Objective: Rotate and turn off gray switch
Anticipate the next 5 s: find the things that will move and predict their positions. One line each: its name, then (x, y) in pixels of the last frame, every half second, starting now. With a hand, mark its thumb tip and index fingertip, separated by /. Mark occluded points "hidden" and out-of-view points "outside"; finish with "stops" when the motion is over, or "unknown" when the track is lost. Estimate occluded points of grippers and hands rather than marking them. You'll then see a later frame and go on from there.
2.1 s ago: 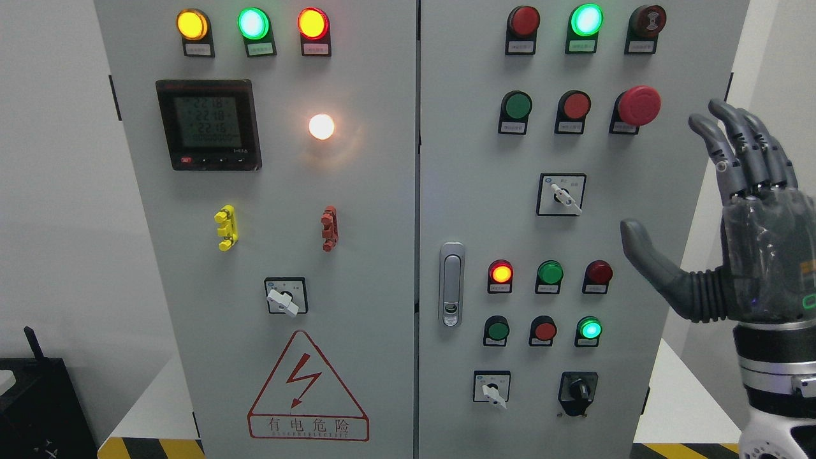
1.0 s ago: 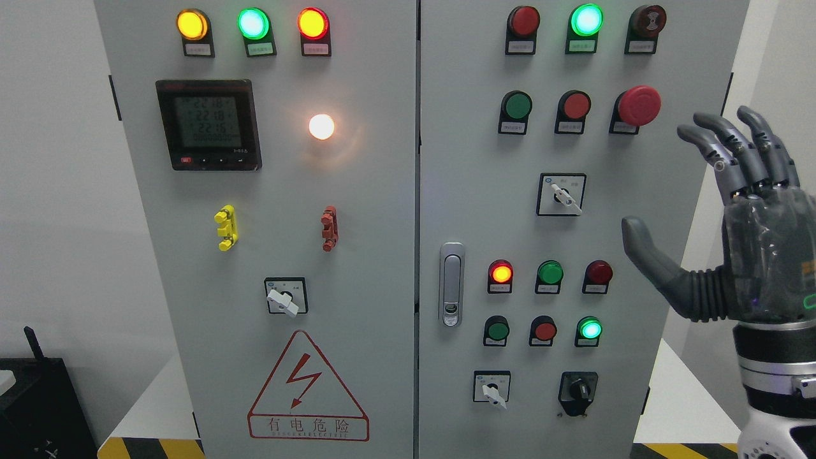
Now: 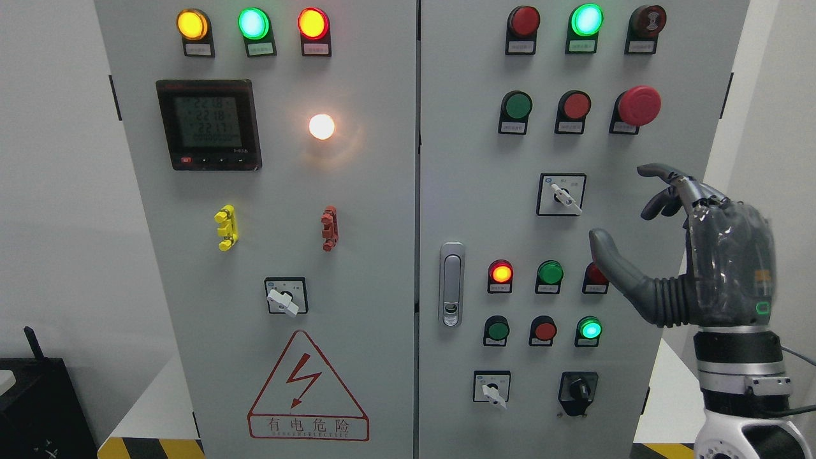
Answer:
gray five-fingered robot hand: (597, 233)/(640, 170) (581, 232)/(623, 182) (565, 231)/(606, 195) (559, 223)/(597, 195) (553, 219)/(593, 191) (551, 216)/(591, 197) (549, 213)/(589, 200) (550, 209)/(588, 201) stops

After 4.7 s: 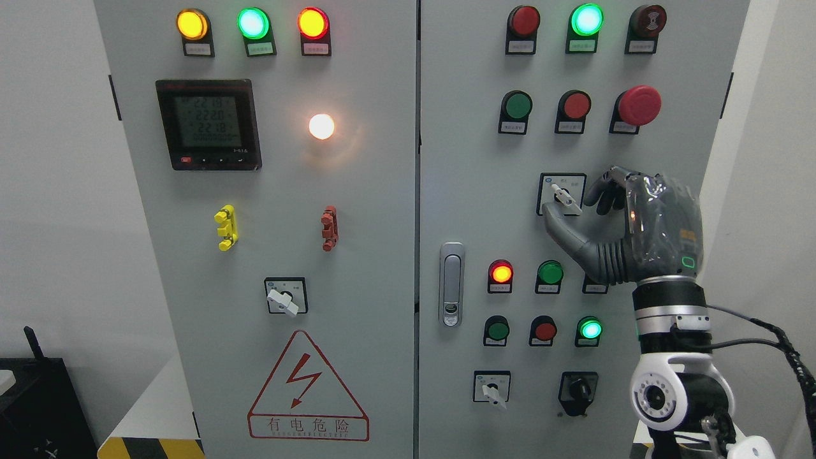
gray five-fingered robot hand: (548, 205)/(585, 203) (551, 201)/(583, 203) (550, 201)/(582, 205) (549, 200)/(581, 205) (549, 198)/(579, 205) (547, 197)/(577, 205) (549, 195)/(575, 206) (550, 194)/(574, 208) (552, 193)/(573, 210) stops

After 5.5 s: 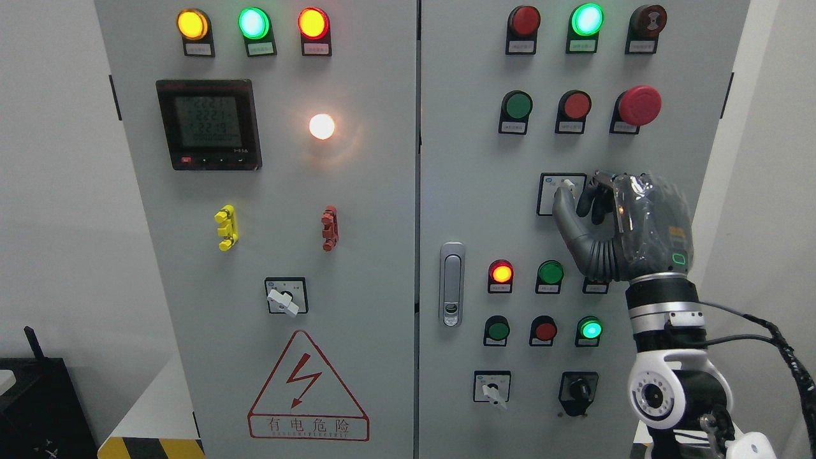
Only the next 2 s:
gray five-fingered robot hand: (561, 190)/(580, 213) (563, 196)/(585, 216) (563, 227)/(584, 220) (564, 284)/(586, 220) (560, 318)/(603, 212)

